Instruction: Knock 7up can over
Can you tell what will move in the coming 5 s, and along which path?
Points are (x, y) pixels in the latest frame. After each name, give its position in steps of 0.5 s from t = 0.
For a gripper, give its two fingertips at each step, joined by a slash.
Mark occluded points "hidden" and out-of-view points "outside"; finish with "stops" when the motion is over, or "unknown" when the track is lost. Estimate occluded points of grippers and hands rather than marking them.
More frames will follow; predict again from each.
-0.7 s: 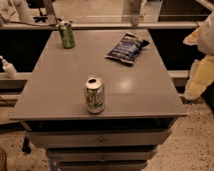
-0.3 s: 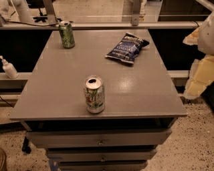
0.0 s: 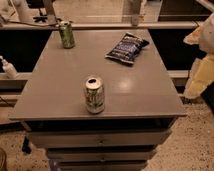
white 7up can: (94, 95) (94, 95) (94, 95) (94, 94) (93, 94) (93, 93) (92, 87) (90, 75) (88, 69) stops
robot gripper with yellow fingers: (188, 96)/(184, 40) (160, 110)/(163, 55) (130, 119)/(139, 66) (106, 120)/(120, 73) (96, 113)/(113, 71) (86, 105)/(107, 69) (84, 92)/(106, 60) (87, 74)/(111, 45) (89, 67)/(113, 40) (90, 69)/(114, 42) (93, 72)/(116, 44)

